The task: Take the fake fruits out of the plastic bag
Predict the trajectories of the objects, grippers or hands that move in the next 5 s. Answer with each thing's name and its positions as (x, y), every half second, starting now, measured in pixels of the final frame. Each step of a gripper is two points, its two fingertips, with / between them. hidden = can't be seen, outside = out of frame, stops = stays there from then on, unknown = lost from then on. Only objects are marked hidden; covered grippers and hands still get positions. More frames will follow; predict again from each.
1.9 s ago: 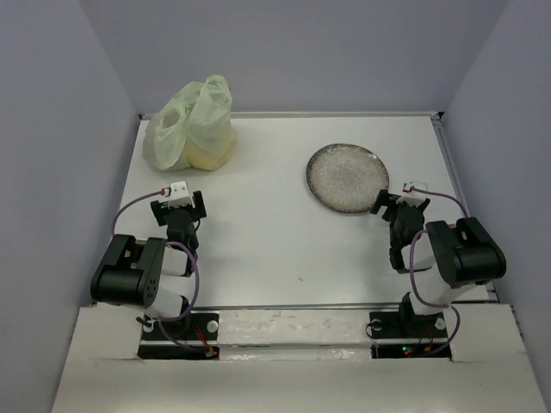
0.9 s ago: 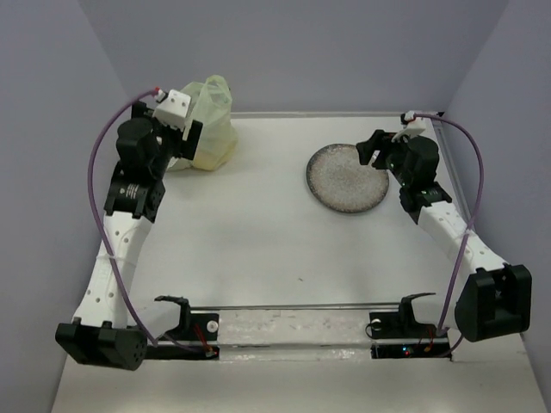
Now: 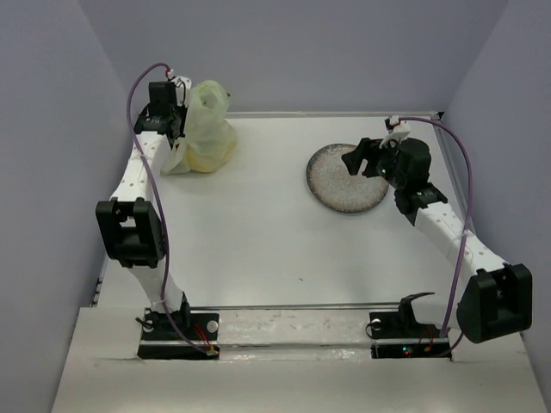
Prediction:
pale green plastic bag: (198, 132) (221, 151) (239, 208) (238, 215) (238, 209) (246, 182) (247, 198) (247, 200) (244, 199) (244, 207) (244, 207)
yellow banana bunch: hidden hidden (247, 182) (244, 189) hidden (275, 194) (275, 202) (275, 205) hidden hidden (288, 205)
robot's left gripper: (172, 126)/(172, 126) (230, 135)/(230, 135) (235, 176)/(235, 176) (230, 191)/(230, 191) (206, 187)/(206, 187) (183, 158)/(183, 158) (194, 205)/(194, 205) (191, 202)/(191, 202) (181, 204)/(181, 205) (182, 211)/(184, 212) (185, 210)/(187, 212)
robot's right gripper: (340, 156)/(359, 153) (291, 158)/(308, 151) (264, 144)/(285, 134) (233, 171)/(249, 156) (252, 156)/(252, 156) (293, 170)/(293, 170) (294, 186)/(315, 179) (221, 178)/(228, 170) (257, 236)/(262, 230) (242, 242)/(258, 219) (246, 232)/(252, 222)

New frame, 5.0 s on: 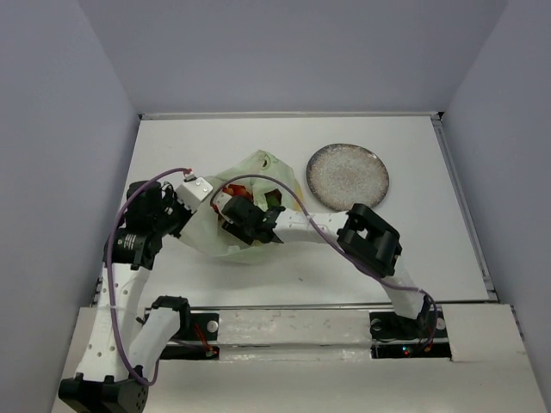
pale green plastic bag: (244, 207) (244, 206) (245, 207) (246, 208) (247, 209) (247, 209) (244, 213) (245, 207) (247, 201) (246, 195) (247, 194)
oblong yellow fruit: hidden (256, 213) (285, 202) (321, 187) (352, 174) (346, 175) stops
red berry cluster with leaves: (236, 197) (232, 205) (232, 205) (233, 203) (234, 201) (234, 201) (233, 203) (233, 203) hidden (250, 197) (251, 193)
yellow banana bunch: (288, 205) hidden hidden hidden (287, 209) (287, 209) (287, 211) (281, 213) stops
robot's left gripper: (184, 210)/(187, 212) (184, 203)/(187, 205) (181, 195)/(184, 196) (187, 204)/(190, 206) (187, 215)/(189, 217) (188, 213)/(192, 217) (173, 209)/(178, 212) (177, 204)/(182, 207) (180, 202)/(185, 205) (179, 202)/(183, 204) (174, 199)/(174, 199)
robot's right gripper: (245, 233)/(252, 222) (230, 211)/(238, 199) (207, 140)/(219, 132) (334, 97)/(348, 99) (344, 157)/(358, 159) (251, 129)/(281, 119) (223, 203)/(240, 196) (219, 202)/(245, 198) (216, 192)/(241, 191) (226, 192)/(237, 190) (229, 173)/(240, 167)

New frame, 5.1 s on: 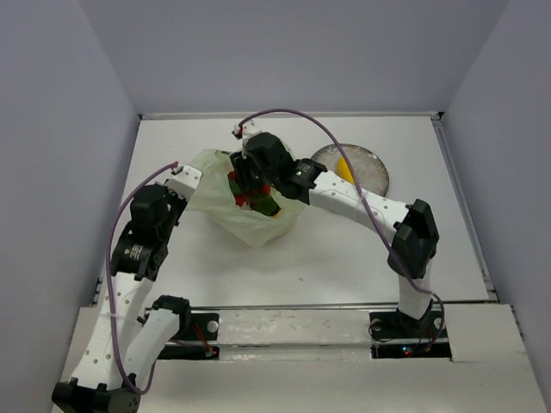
oblong yellow fruit: (347, 172) (347, 172) (347, 172) (347, 172) (349, 175) (359, 174) hidden (361, 171) stops
red berry cluster with leaves: (251, 192) (261, 191) (231, 133) (337, 132) (334, 171) (340, 188) stops
dark red grape bunch: hidden hidden (257, 198) (257, 198) (257, 198) (257, 198) (258, 199) (259, 200) hidden (267, 188) (266, 181)
yellow banana bunch: (280, 212) (280, 212) (278, 212) (278, 212) (278, 212) (278, 212) (278, 212) (278, 208) (279, 198) (284, 194) hidden
robot's left gripper: (168, 194)/(168, 194) (160, 191)/(160, 191) (173, 193)/(173, 193) (171, 191)/(171, 191) (170, 191)/(170, 191) (173, 191)/(173, 191) (170, 192)/(170, 192) (173, 198)/(173, 198) (190, 215)/(190, 215) stops
robot's right gripper: (236, 177)/(247, 171) (250, 183)/(260, 177) (239, 108)/(249, 103) (333, 119)/(345, 121) (331, 159)/(343, 159) (326, 148)/(351, 147) (213, 162)/(224, 155) (254, 214)/(256, 213) (254, 254)/(269, 242) (255, 234)/(277, 222) (256, 221)/(268, 215)

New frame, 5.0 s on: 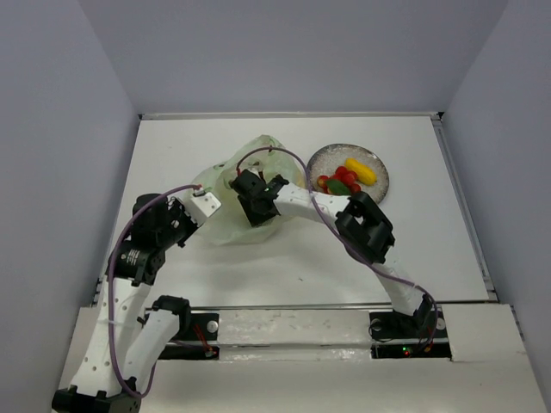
pale green plastic bag: (250, 193) (251, 196) (250, 194) (253, 189) (254, 187) (254, 186) (253, 186) (251, 189) (253, 190) (257, 184) (256, 175)
round yellow lemon: hidden hidden hidden (300, 114) (324, 138) (334, 155) (334, 158) hidden (331, 158) stops
dark red grape bunch: (266, 181) hidden hidden (267, 182) (267, 182) (267, 182) (267, 182) (267, 182) hidden (263, 180) (259, 171)
yellow banana bunch: hidden (284, 185) (283, 189) (284, 189) (284, 189) (284, 189) (284, 189) (284, 190) (285, 190) (290, 172) (287, 159)
robot's left gripper: (192, 218)/(192, 218) (189, 240)/(189, 240) (187, 238)/(187, 238) (179, 218)/(179, 218) (177, 211)/(177, 211) (175, 209)/(175, 209) (175, 208)/(175, 208) (182, 206)/(182, 206) (184, 210)/(184, 210) (192, 216)/(192, 216) (192, 213)/(192, 213)
robot's right gripper: (256, 221)/(267, 216) (259, 210)/(272, 204) (243, 192)/(256, 185) (261, 148)/(275, 141) (331, 143)/(344, 144) (325, 167)/(338, 168) (325, 163)/(348, 164) (218, 152)/(232, 144) (255, 203)/(260, 201) (281, 197)/(304, 188) (267, 170)/(289, 162)

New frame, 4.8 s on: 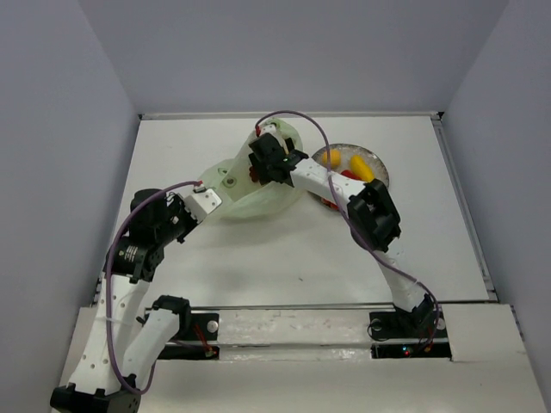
pale green plastic bag: (257, 176) (256, 174) (251, 178) (247, 181) (245, 187) (244, 187) (247, 185) (252, 186) stops
dark red grape bunch: (260, 172) (258, 169) (254, 176) (255, 184) (257, 190) (257, 187) (253, 174) (245, 159) (250, 135) (326, 78) (359, 153)
yellow banana bunch: (287, 159) hidden hidden (269, 173) (267, 181) hidden hidden hidden hidden hidden hidden
robot's left gripper: (192, 213)/(192, 213) (193, 213)/(193, 213) (190, 206)/(190, 206) (188, 202)/(188, 202) (188, 203)/(188, 203) (189, 200)/(189, 200) (186, 150)/(186, 150) (191, 206)/(191, 206) (187, 196)/(187, 196) (181, 193)/(181, 193) (181, 193)/(181, 193)
robot's right gripper: (268, 174)/(291, 165) (269, 168)/(290, 160) (271, 181)/(293, 171) (277, 182)/(278, 181) (269, 194)/(271, 193) (262, 197)/(264, 196) (265, 162)/(266, 161) (250, 172)/(252, 172) (236, 115)/(238, 114) (338, 52)/(341, 52) (371, 142)/(373, 142)

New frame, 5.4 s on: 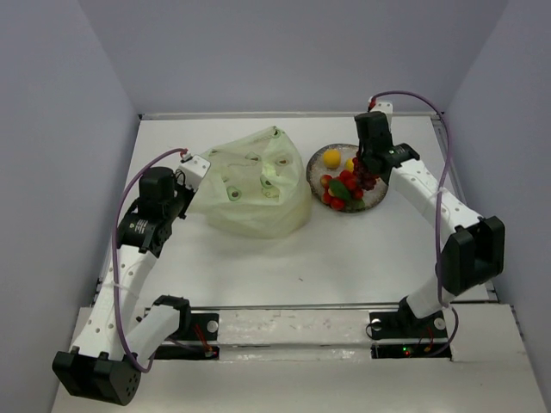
pale green plastic bag: (256, 185) (256, 185) (256, 185) (255, 186) (253, 189) (259, 189) (260, 187) (256, 185) (256, 188) (257, 194) (258, 197)
oblong yellow fruit: (359, 170) hidden hidden (371, 167) stops
robot's left gripper: (181, 193)/(181, 193) (181, 193)/(181, 193) (183, 193)/(183, 193) (185, 192)/(185, 192) (185, 198)/(185, 198) (185, 198)/(185, 198) (185, 197)/(185, 197) (185, 197)/(185, 197) (185, 197)/(185, 197) (189, 203)/(189, 203) (196, 229)/(196, 229)
robot's right gripper: (371, 152)/(373, 152) (342, 156)/(360, 154) (304, 119)/(334, 112) (243, 174)/(248, 173) (274, 223)/(291, 216) (283, 221)/(308, 212) (282, 215)/(293, 212) (268, 200)/(273, 198) (255, 175)/(258, 174) (274, 189)/(276, 188) (298, 228)/(304, 225)

